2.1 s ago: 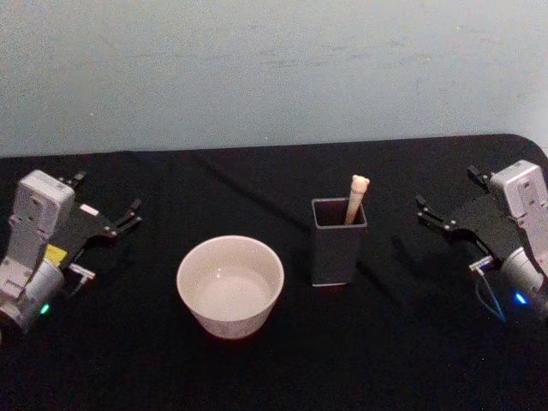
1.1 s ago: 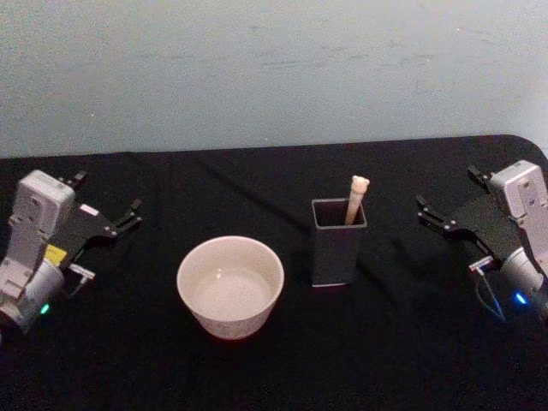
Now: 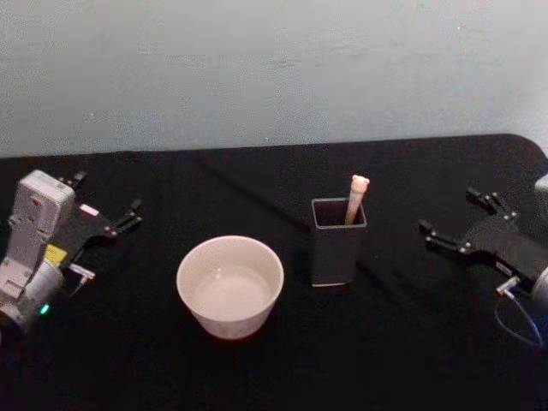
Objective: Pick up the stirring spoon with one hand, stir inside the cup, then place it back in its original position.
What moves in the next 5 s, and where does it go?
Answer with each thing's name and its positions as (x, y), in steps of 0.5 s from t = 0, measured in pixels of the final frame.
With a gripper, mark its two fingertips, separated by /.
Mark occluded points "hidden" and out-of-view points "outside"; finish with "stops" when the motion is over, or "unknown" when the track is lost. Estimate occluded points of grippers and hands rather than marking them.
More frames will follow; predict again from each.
robot's right gripper: (426, 223)/(471, 193) (407, 247)/(446, 209) (373, 236)/(410, 199) (352, 209)/(388, 176) (343, 202)/(379, 172) (341, 200)/(377, 170) (342, 200)/(377, 170) (345, 196)/(372, 172) (354, 189)/(365, 179) stops

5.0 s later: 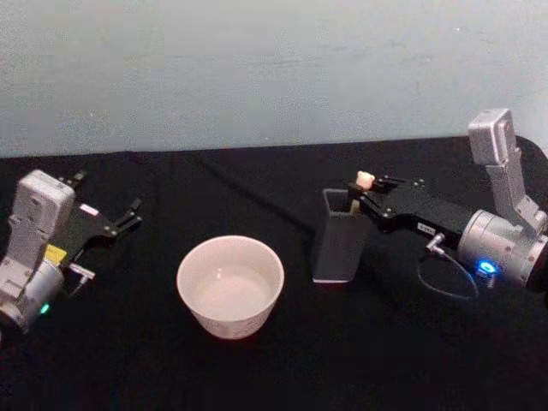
metal spoon with cream bear handle: (348, 222) (352, 211) (353, 173) (354, 134) (315, 148) (276, 202) (255, 250) (239, 277) (217, 269) (228, 244) (235, 247)
robot's right gripper: (355, 186)/(363, 179) (359, 173)/(367, 167) (367, 140)/(375, 134) (367, 94)/(376, 88) (323, 105)/(332, 98) (278, 165)/(286, 156) (254, 220)/(260, 209) (234, 248)/(239, 237) (210, 238)/(216, 227) (215, 208)/(223, 199) (237, 199)/(245, 190)

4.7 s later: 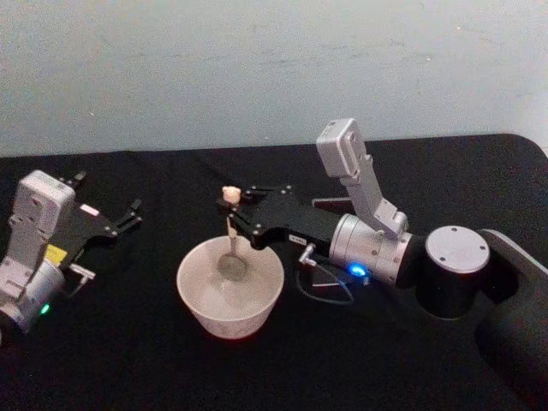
metal spoon with cream bear handle: (232, 235) (236, 255) (241, 276) (216, 264) (216, 239) (234, 243) (231, 258) (218, 243) (233, 231) (242, 250) (225, 255)
robot's right gripper: (224, 202)/(231, 193) (244, 207)/(251, 197) (234, 246)/(240, 235) (199, 236)/(206, 225) (203, 202)/(210, 192) (228, 206)/(236, 197) (220, 231)/(227, 220) (198, 211)/(206, 202) (223, 191)/(231, 182) (239, 221)/(246, 211) (211, 223)/(219, 213)

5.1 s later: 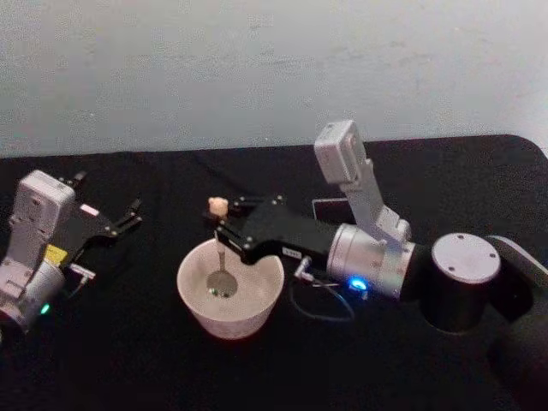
metal spoon with cream bear handle: (221, 249) (233, 231) (237, 235) (245, 217) (266, 179) (314, 141) (343, 146) (347, 173) (343, 198) (343, 211) (344, 217)
robot's right gripper: (210, 215)/(218, 205) (223, 197)/(231, 188) (229, 200)/(236, 191) (238, 185)/(246, 177) (263, 138)/(272, 132) (325, 88)/(334, 83) (359, 101)/(369, 95) (350, 134)/(359, 128) (341, 162)/(350, 157) (345, 172)/(353, 167) (349, 176)/(357, 172)

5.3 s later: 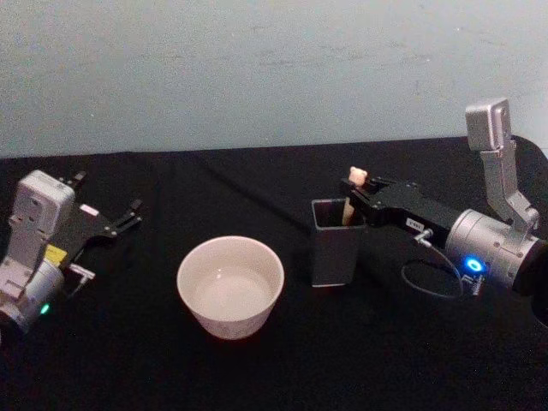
robot's right gripper: (347, 183)/(356, 179) (348, 185)/(356, 181) (347, 185)/(356, 180) (338, 188)/(362, 176) (332, 192)/(369, 173) (332, 192)/(369, 173) (332, 192)/(369, 173) (332, 192)/(369, 173) (332, 192)/(369, 173) (334, 172)/(373, 154) (377, 125)/(427, 115)

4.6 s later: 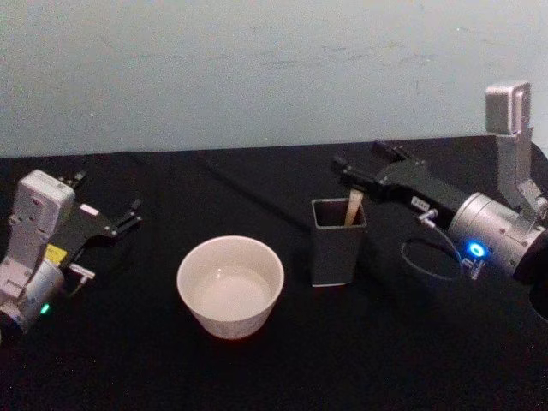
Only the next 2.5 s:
robot's right gripper: (338, 161)/(378, 145) (382, 131)/(433, 121) (386, 184)/(436, 172) stops

